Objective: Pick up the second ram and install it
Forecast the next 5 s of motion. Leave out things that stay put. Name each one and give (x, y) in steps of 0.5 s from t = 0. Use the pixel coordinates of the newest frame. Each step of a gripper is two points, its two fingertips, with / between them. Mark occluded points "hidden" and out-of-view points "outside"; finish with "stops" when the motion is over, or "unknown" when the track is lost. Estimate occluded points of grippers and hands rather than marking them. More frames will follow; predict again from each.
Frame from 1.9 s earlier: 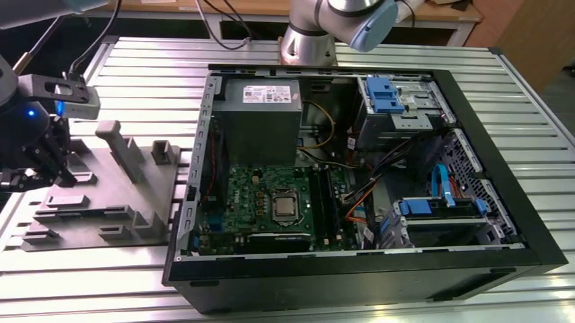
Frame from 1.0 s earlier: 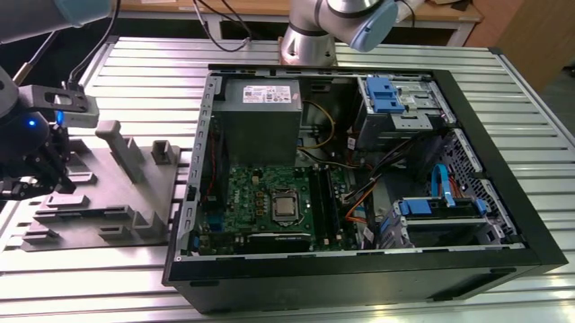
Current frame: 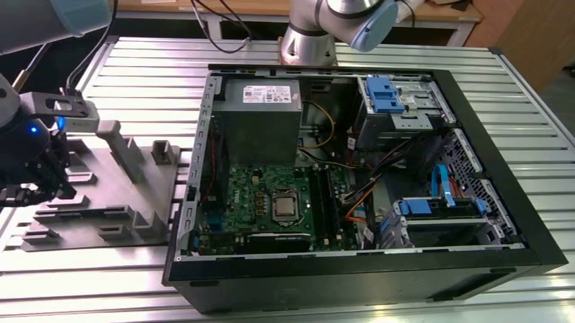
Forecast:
gripper: (75, 205)/(75, 205) (75, 206)/(75, 207) (73, 210)/(73, 210) (73, 212)/(73, 212) (74, 212)/(74, 212) (74, 210)/(73, 214) (76, 206)/(72, 218) (78, 209)/(75, 220) (81, 211)/(77, 222) (81, 212)/(78, 224) (84, 214)/(80, 226)

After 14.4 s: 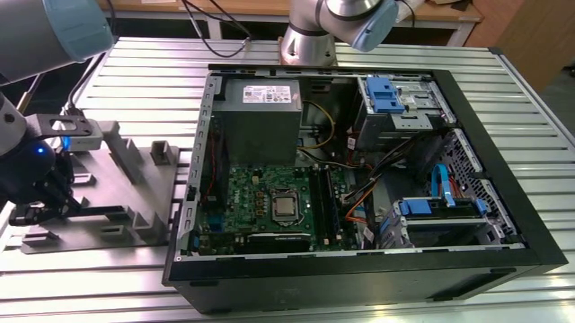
RAM stick: (78, 212) (78, 211) (77, 210) (77, 209) (76, 207) (76, 207) (75, 206) (72, 202) (69, 198) (66, 194) (59, 186)
gripper: (81, 217)/(80, 218) (82, 215)/(81, 216) (80, 214)/(80, 215) (80, 214)/(79, 215) (80, 214)/(79, 215) (80, 214)/(79, 215) (79, 212)/(79, 213) (75, 209)/(75, 210) (71, 205)/(70, 206) (66, 201)/(66, 202) (59, 195)/(59, 196)

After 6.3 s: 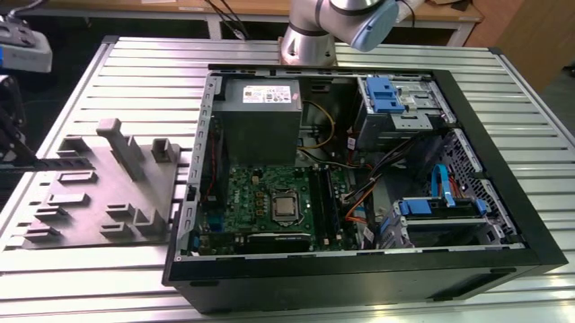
RAM stick: (40, 165) (27, 154) (15, 142) (5, 129) (2, 122) (2, 121) (6, 121) (19, 121) (32, 121) (44, 121) (60, 121)
gripper: (34, 173)/(33, 174) (22, 163)/(21, 164) (9, 152)/(9, 153) outside outside outside outside (8, 132)/(7, 133) (24, 132)/(23, 133) (39, 131)/(38, 133) (55, 131)/(55, 132)

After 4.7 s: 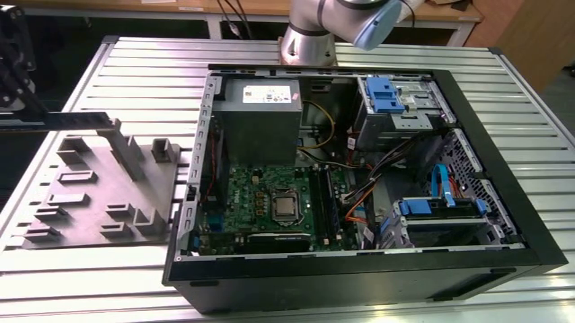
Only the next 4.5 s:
RAM stick: (49, 121) (67, 121) (85, 121) (103, 121) (123, 121) (146, 121) (166, 121) (186, 121) (206, 121) (222, 121)
gripper: (45, 131)/(44, 132) (63, 131)/(62, 132) (82, 130)/(82, 132) (103, 130)/(103, 131) (124, 130)/(123, 131) (144, 129)/(144, 131) (164, 129)/(164, 130) (184, 129)/(184, 130) (204, 129)/(204, 130) (224, 129)/(224, 130)

